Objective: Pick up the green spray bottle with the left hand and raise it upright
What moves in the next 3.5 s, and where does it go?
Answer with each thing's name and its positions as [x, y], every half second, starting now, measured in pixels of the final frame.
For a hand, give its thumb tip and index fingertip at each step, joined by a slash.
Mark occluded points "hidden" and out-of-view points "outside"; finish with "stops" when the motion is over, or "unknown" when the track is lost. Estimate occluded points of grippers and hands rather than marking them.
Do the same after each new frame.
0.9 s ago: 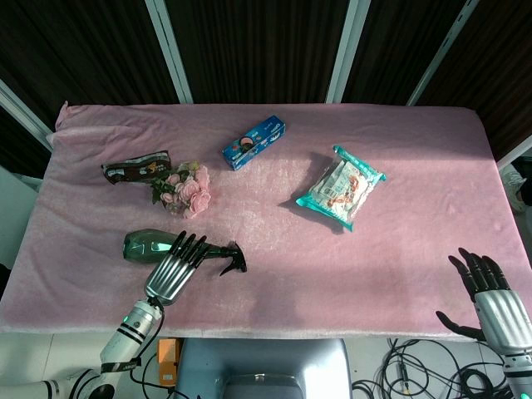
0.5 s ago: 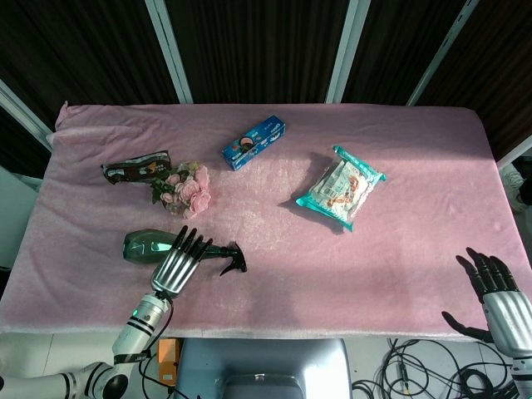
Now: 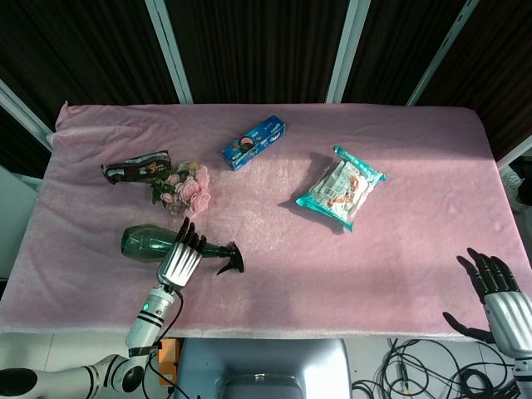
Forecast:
green spray bottle: [175, 247] [189, 234] [162, 227] [166, 233] [169, 236] [163, 233] [156, 227] [152, 223]
left robot hand: [193, 259]/[205, 236] [199, 247]/[209, 216] [172, 236]/[153, 195] [174, 243]/[157, 197] [177, 246]/[165, 198] [168, 245]/[158, 202] [159, 242]/[145, 198] [154, 239]/[136, 194]
right robot hand: [444, 313]/[457, 256] [441, 313]/[454, 257] [435, 315]/[446, 259] [433, 318]/[442, 262] [432, 320]/[440, 263] [430, 319]/[438, 263] stops

